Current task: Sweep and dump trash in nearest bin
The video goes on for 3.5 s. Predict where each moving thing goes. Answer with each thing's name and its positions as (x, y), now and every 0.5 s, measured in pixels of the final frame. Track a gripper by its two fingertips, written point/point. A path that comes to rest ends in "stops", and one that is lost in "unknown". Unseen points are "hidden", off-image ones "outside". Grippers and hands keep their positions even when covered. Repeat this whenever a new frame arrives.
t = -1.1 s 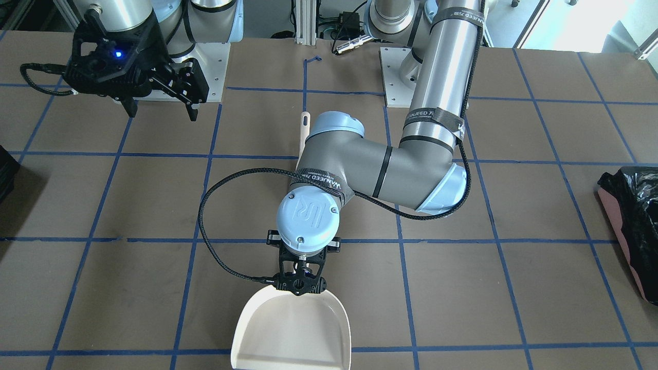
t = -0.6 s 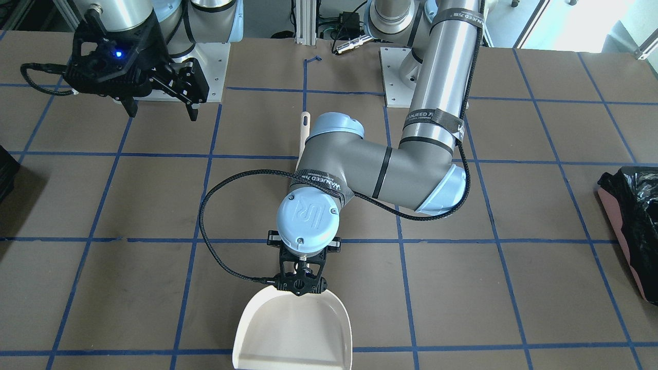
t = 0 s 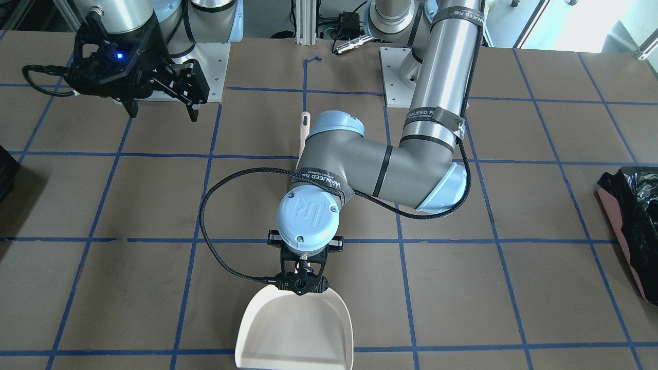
robot's left gripper: (313, 253)/(295, 251) (322, 248)/(287, 245) (349, 239)/(302, 237) (409, 224)/(359, 226) (441, 179)/(391, 182) (454, 136)/(403, 137) (487, 127)/(437, 127) (485, 119)/(434, 118)

